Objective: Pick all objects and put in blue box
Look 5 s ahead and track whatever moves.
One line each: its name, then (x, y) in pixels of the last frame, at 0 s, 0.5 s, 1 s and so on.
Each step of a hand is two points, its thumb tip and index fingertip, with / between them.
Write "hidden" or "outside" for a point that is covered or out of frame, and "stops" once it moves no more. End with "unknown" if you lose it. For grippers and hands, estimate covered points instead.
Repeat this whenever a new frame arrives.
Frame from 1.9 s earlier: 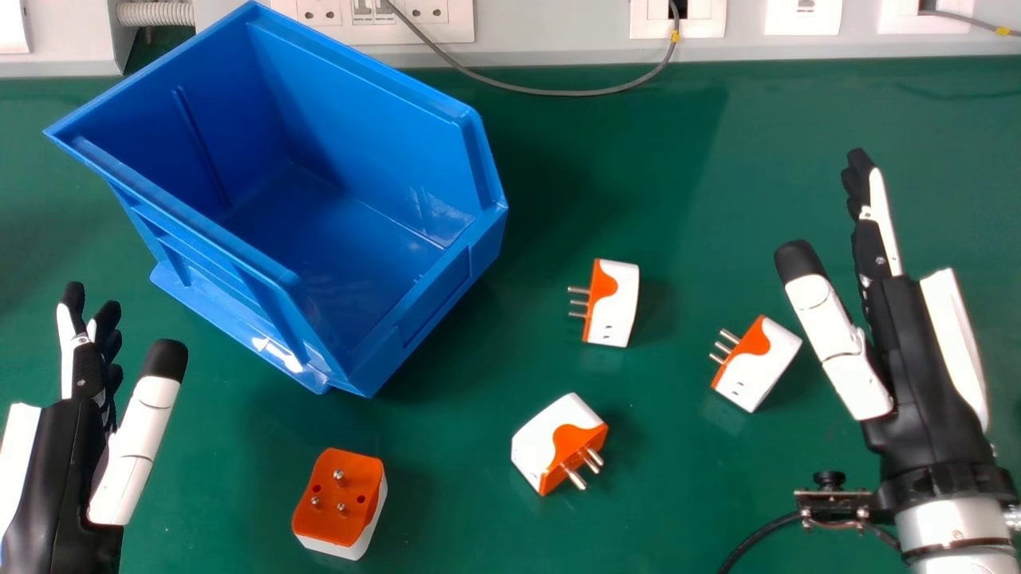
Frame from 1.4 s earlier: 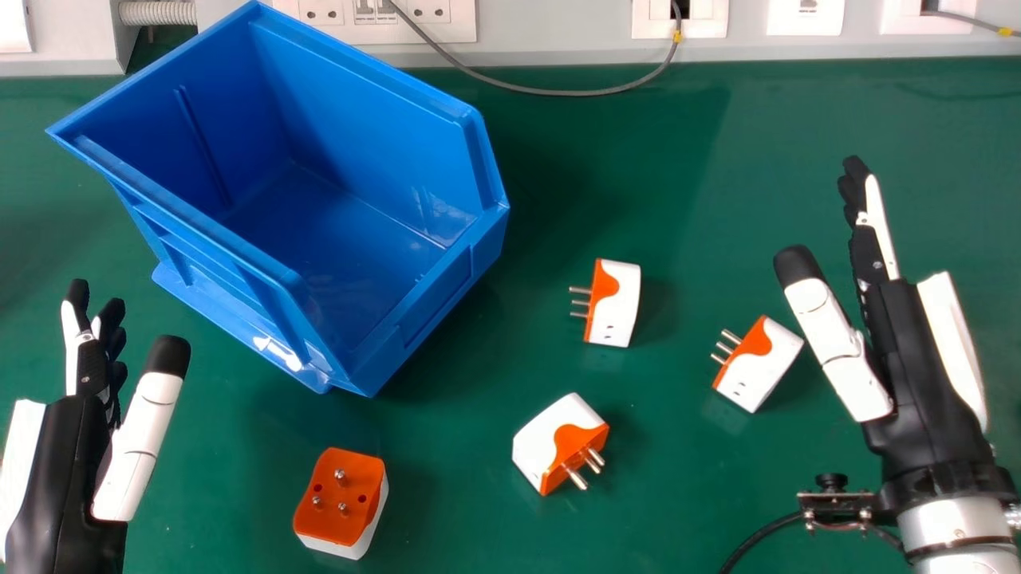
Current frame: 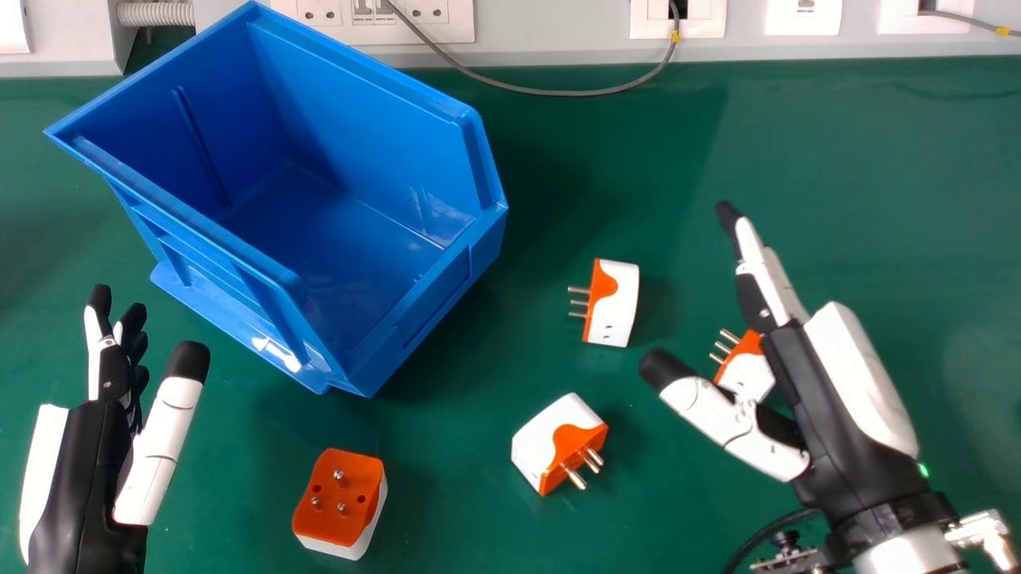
left robot hand: (191, 349)/(100, 290) (192, 343)/(100, 285) (193, 338)/(99, 280) (193, 334)/(99, 277) (193, 332)/(99, 275) (194, 328)/(100, 272) (198, 327)/(104, 272) (202, 326)/(107, 271) (202, 324)/(108, 268) (201, 325)/(106, 272) (198, 327)/(103, 275)
right robot hand: (649, 364)/(723, 207) (609, 413)/(657, 244) (568, 462)/(592, 281) (559, 499)/(549, 314) (562, 529)/(515, 350) (572, 536)/(496, 374) (578, 532)/(480, 383) (587, 529)/(477, 390) (599, 532)/(481, 401) (605, 530)/(480, 406) (606, 526)/(475, 405)

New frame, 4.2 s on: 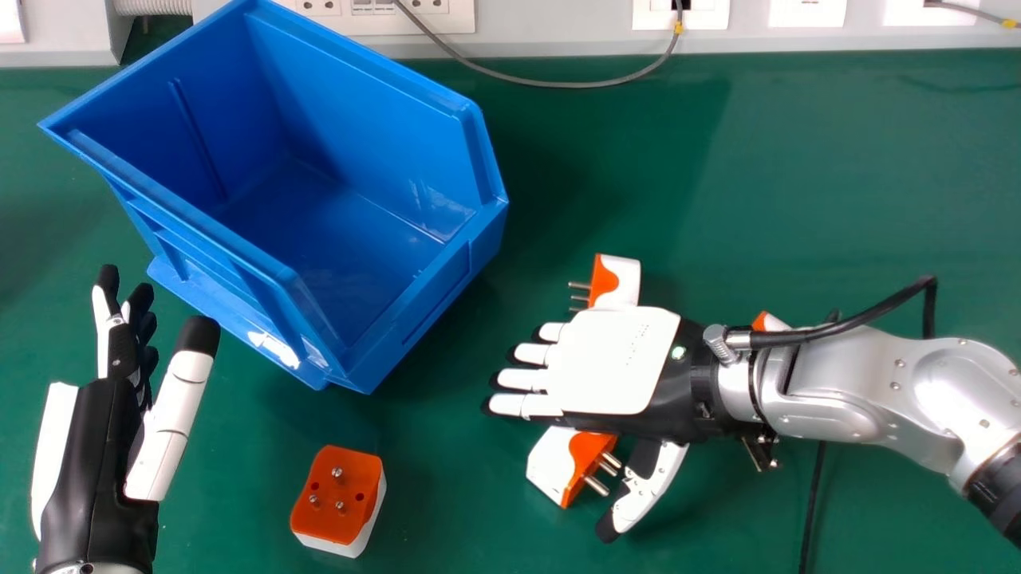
right robot hand: (605, 533)/(483, 407) (605, 528)/(478, 406) (606, 524)/(474, 405) (613, 527)/(481, 412) (620, 532)/(491, 419) (621, 521)/(488, 419) (617, 498)/(507, 435) (620, 486)/(529, 445) (633, 489)/(541, 444) (638, 498)/(551, 451) (615, 500)/(527, 443)

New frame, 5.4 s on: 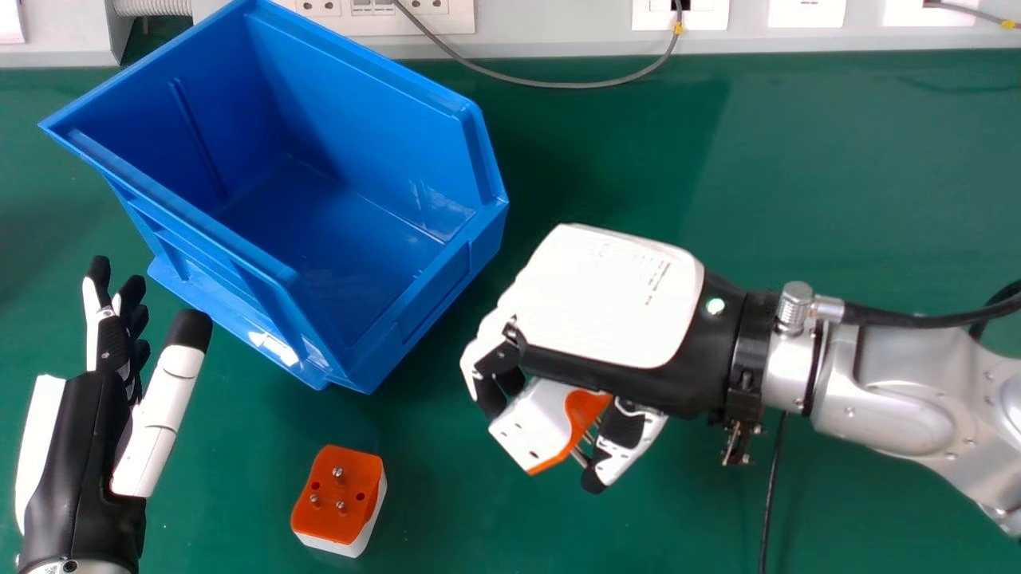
white and orange plug adapter: (550, 413) (471, 284) (398, 241) (325, 197) (270, 164) (287, 169) (304, 183) (322, 199) (324, 221) (322, 244) (321, 258)
left robot hand: (193, 317)/(100, 262) (199, 314)/(104, 258) (202, 317)/(107, 261) (205, 320)/(111, 263) (207, 321)/(113, 264) (207, 317)/(112, 258) (211, 317)/(112, 257) (216, 319)/(112, 257) (220, 314)/(115, 253) (224, 308)/(120, 248) (228, 303)/(125, 244)
right robot hand: (590, 483)/(496, 411) (503, 357)/(416, 277) (436, 312)/(349, 231) (369, 267)/(282, 185) (319, 232)/(232, 149) (336, 235)/(253, 154) (351, 248)/(273, 167) (366, 263)/(293, 183) (371, 260)/(271, 156) (373, 252)/(238, 118) (369, 236)/(215, 78)

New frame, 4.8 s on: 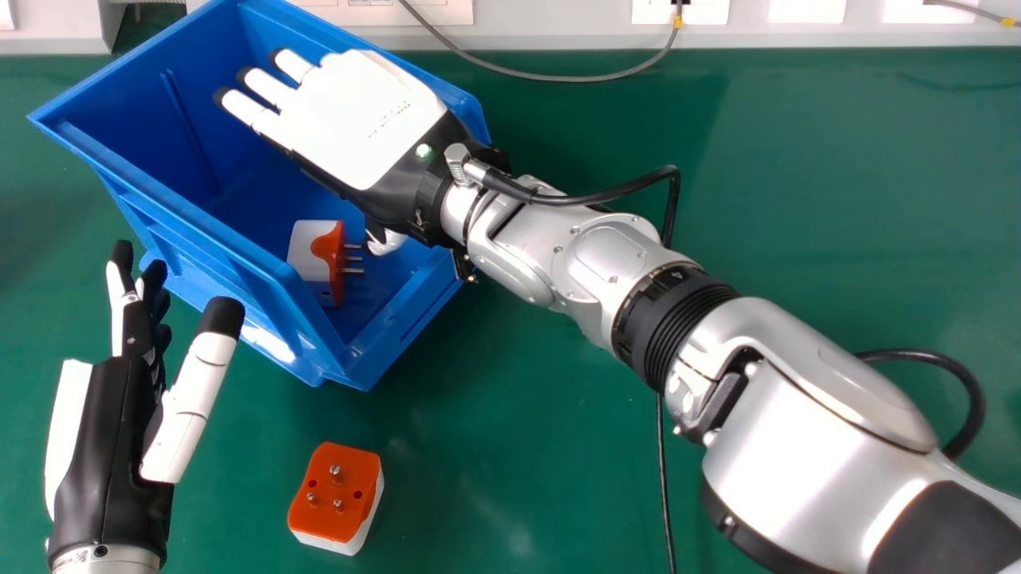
left robot hand: (227, 305)/(123, 246) (230, 300)/(128, 242) (231, 297)/(131, 238) (223, 290)/(126, 234) (216, 292)/(121, 238) (210, 294)/(115, 242) (203, 297)/(110, 246) (200, 297)/(107, 247) stops
right robot hand: (375, 247)/(219, 96) (359, 220)/(211, 51) (345, 220)/(223, 11) (439, 284)/(392, 8) (526, 325)/(520, 69) (613, 367)/(648, 130) (700, 408)/(775, 191) (698, 437)/(751, 238) (700, 451)/(737, 269) (710, 443)/(735, 271) (712, 443)/(729, 283)

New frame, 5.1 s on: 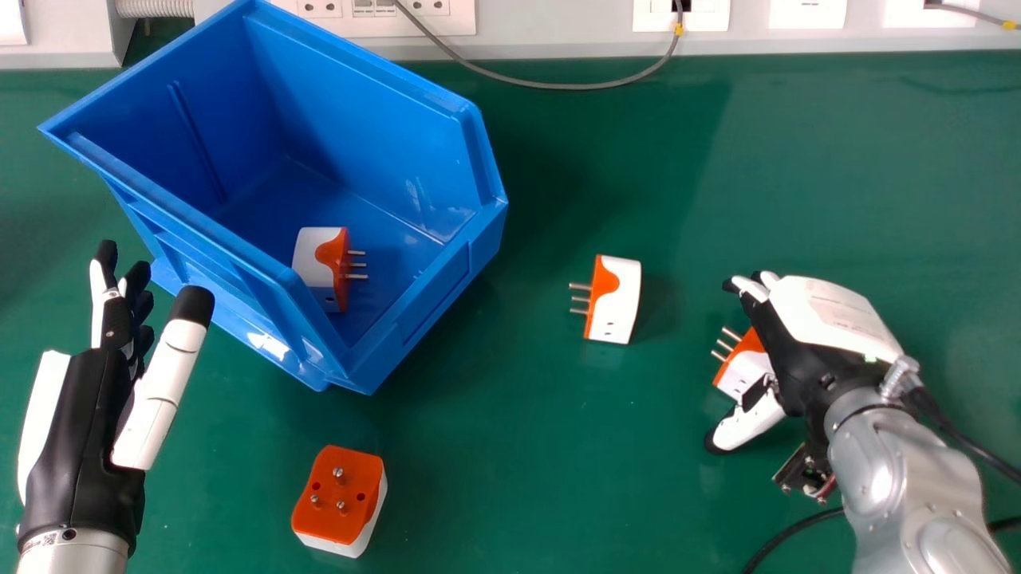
white and orange plug adapter: (756, 364) (756, 364) (756, 364) (758, 359) (759, 355) (761, 351) (764, 351) (756, 318) (750, 284) (688, 265) (579, 250)
right robot hand: (712, 443)/(727, 285) (712, 442)/(724, 286) (712, 442)/(719, 287) (713, 424)/(723, 296) (714, 407)/(726, 305) (715, 389)/(729, 314) (716, 387)/(732, 317) (704, 357)/(724, 280) (690, 325)/(717, 235) (626, 314)/(653, 201) (521, 314)/(527, 194)

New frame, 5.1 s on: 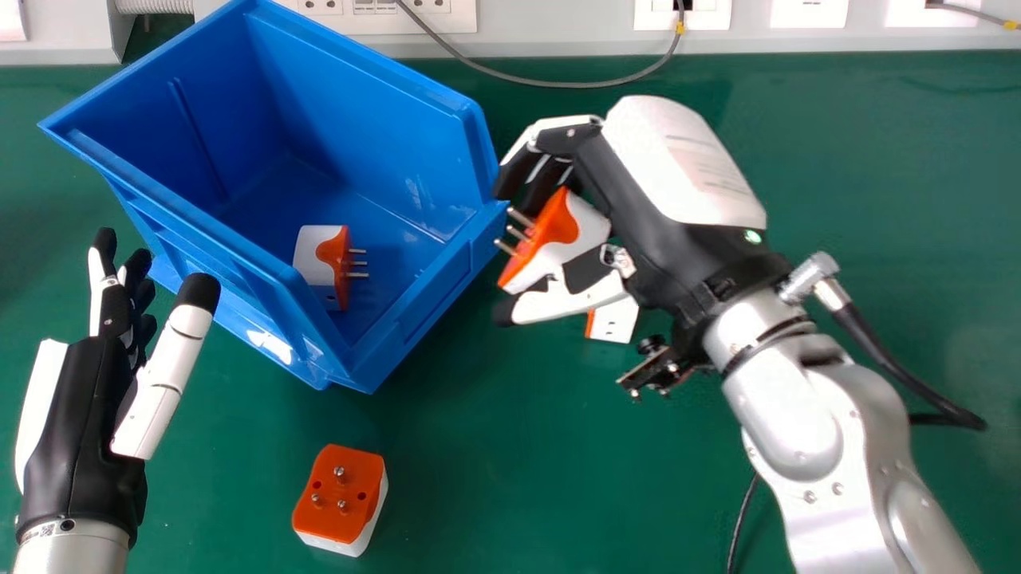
white and orange plug adapter: (321, 258) (321, 258) (321, 258) (321, 258) (321, 258) (321, 258) (321, 258) (309, 260) (263, 265) stops
white and orange plug adapter: (557, 247) (475, 238) (416, 220) (357, 202) (313, 188) (330, 190) (344, 192) (353, 205) (380, 252) stops
left robot hand: (201, 281)/(105, 233) (209, 285)/(110, 236) (215, 288)/(115, 237) (220, 290)/(119, 238) (225, 292)/(123, 240) (224, 295)/(121, 243) (225, 297)/(122, 246) (233, 296)/(130, 245) stops
right robot hand: (499, 314)/(501, 193) (432, 309)/(415, 198) (383, 291)/(357, 186) (333, 272)/(299, 174) (297, 256)/(256, 165) (314, 251)/(276, 166) (327, 246)/(290, 164) (329, 245)/(271, 133) (340, 252)/(238, 61) (348, 234)/(280, 39) (356, 217)/(321, 17)

